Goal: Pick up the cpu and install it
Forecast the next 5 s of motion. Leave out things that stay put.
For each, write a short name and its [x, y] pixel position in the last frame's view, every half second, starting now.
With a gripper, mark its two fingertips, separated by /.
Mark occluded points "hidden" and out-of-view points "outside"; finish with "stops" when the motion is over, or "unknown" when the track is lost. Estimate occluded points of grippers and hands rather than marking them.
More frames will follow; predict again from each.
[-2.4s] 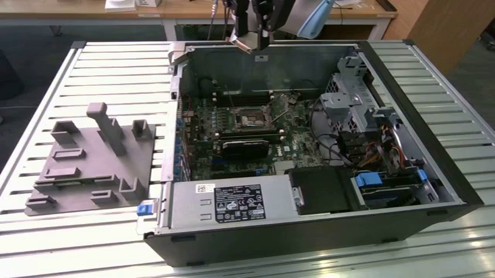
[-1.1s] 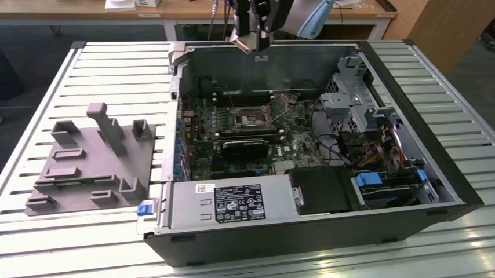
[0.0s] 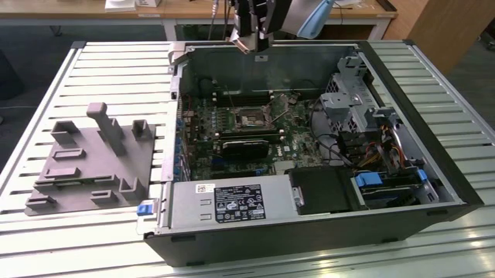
silver square CPU: [251, 43] [251, 44] [251, 44] [252, 45] [252, 47] [252, 49] [252, 51] [252, 53] [253, 55] stops
gripper: [260, 56]/[246, 43] [259, 57]/[247, 44] [259, 58]/[248, 44] [258, 60]/[249, 45] [257, 61]/[250, 47] [256, 63]/[251, 48] [256, 65]/[251, 50] [256, 67]/[251, 53] [256, 69]/[251, 55] stops

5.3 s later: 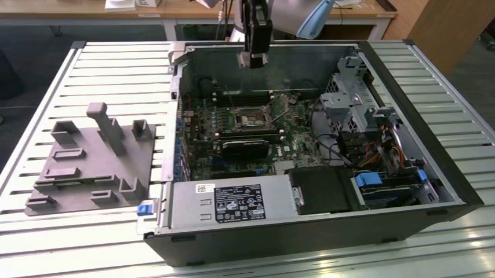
silver square CPU: [253, 59] [252, 63] [252, 66] [253, 70] [253, 72] [254, 75] [254, 77] [254, 80] [254, 83] [255, 86] [255, 89]
gripper: [255, 73]/[251, 59] [255, 76]/[251, 62] [256, 80]/[252, 65] [256, 83]/[252, 69] [256, 86]/[252, 71] [257, 87]/[253, 73] [257, 89]/[253, 75] [257, 92]/[253, 78] [258, 95]/[254, 81] [258, 98]/[254, 84] [258, 101]/[254, 87]

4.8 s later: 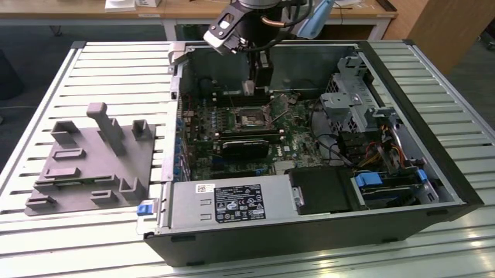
silver square CPU: [255, 88] [255, 91] [256, 93] [256, 94] [256, 96] [255, 99] [255, 101] [255, 103] [254, 105] [254, 107] [254, 110]
gripper: [258, 100]/[254, 86] [258, 103]/[254, 89] [259, 104]/[255, 90] [259, 105]/[255, 92] [259, 107]/[255, 94] [259, 110]/[255, 96] [258, 113]/[255, 99] [258, 115]/[254, 101] [258, 117]/[254, 103] [257, 119]/[254, 106] [257, 121]/[254, 108]

